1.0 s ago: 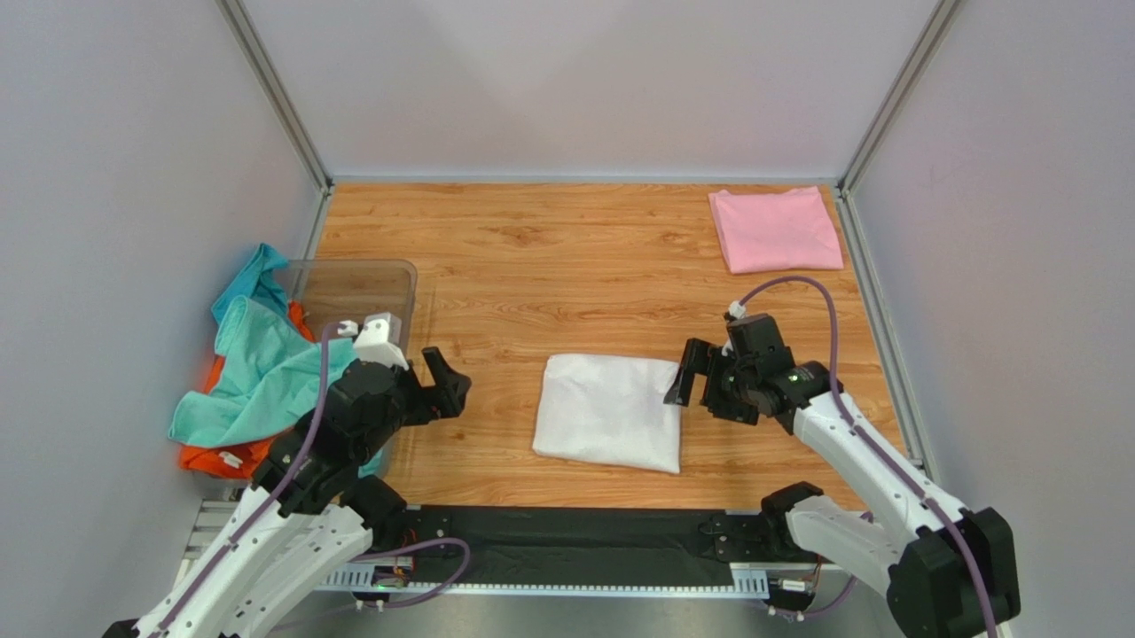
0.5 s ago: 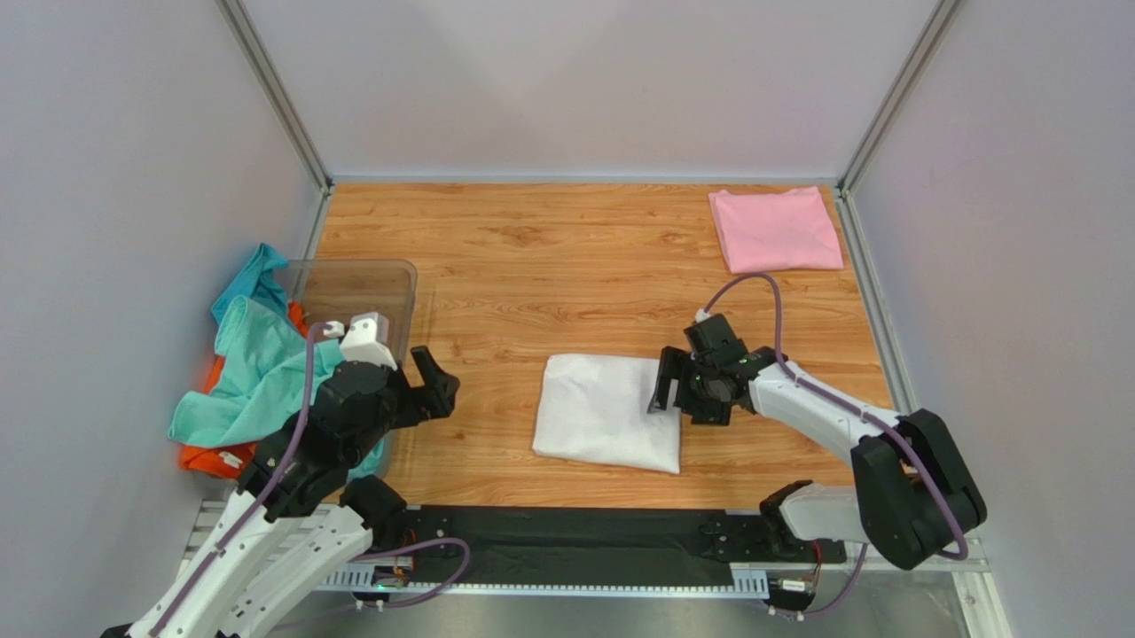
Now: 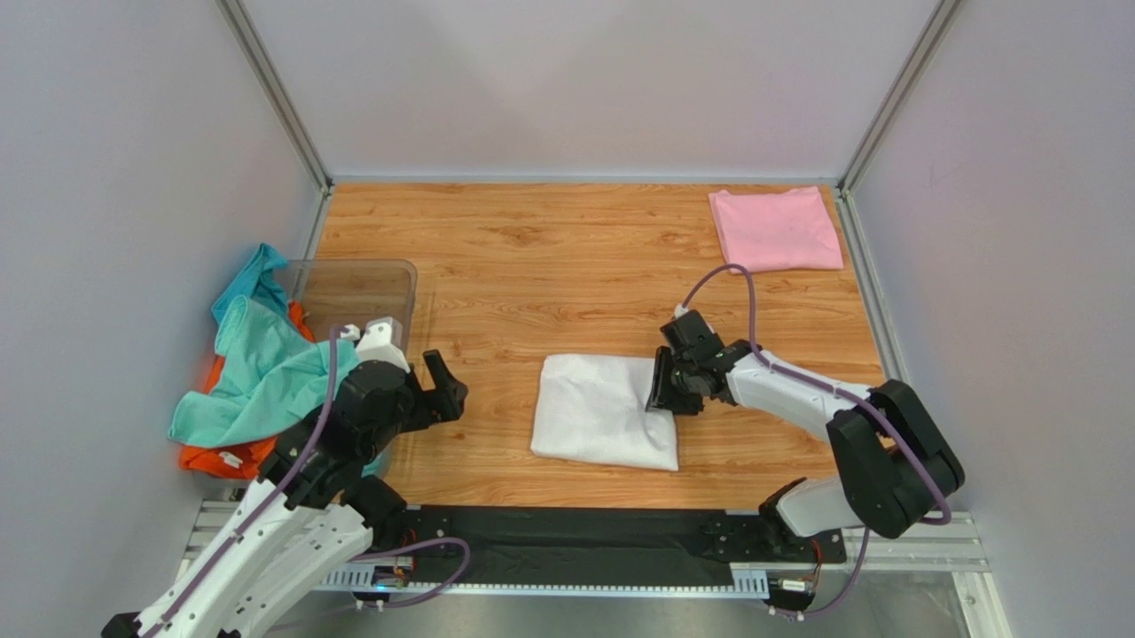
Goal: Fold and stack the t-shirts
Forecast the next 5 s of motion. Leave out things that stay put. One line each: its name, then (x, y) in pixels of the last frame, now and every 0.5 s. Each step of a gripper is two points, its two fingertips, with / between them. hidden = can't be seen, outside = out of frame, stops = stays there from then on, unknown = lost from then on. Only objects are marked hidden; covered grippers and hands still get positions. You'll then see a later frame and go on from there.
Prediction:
folded white t-shirt: (607, 411) (609, 391) (632, 341) (673, 289) (706, 256) (739, 227) (748, 217) (760, 219) (769, 225) (780, 227) (780, 227)
robot's left gripper: (416, 396)/(464, 386) (412, 397)/(459, 385) (409, 397)/(455, 383) (399, 399)/(444, 382) (389, 403)/(435, 383) stops
robot's right gripper: (648, 407)/(663, 410) (653, 382)/(653, 382) (668, 312)/(668, 312) (712, 254)/(712, 254) (742, 215)/(742, 215) (763, 189)/(763, 189) (772, 173)/(772, 173) (789, 188)/(789, 188) (815, 200)/(815, 200) (798, 214)/(845, 213) (806, 188)/(857, 195)

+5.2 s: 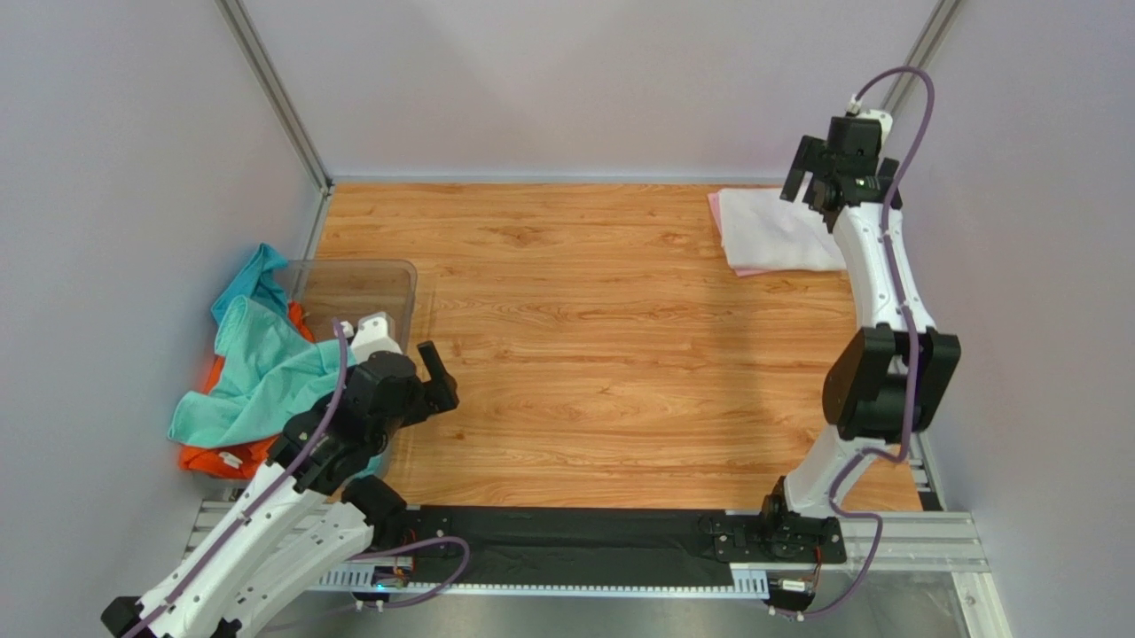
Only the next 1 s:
robot's left gripper: (403, 396)/(452, 380) (428, 384)/(475, 374) (435, 385)/(480, 377)
robot's right gripper: (802, 193)/(855, 209) (751, 314)/(802, 335) (744, 357)/(791, 381)

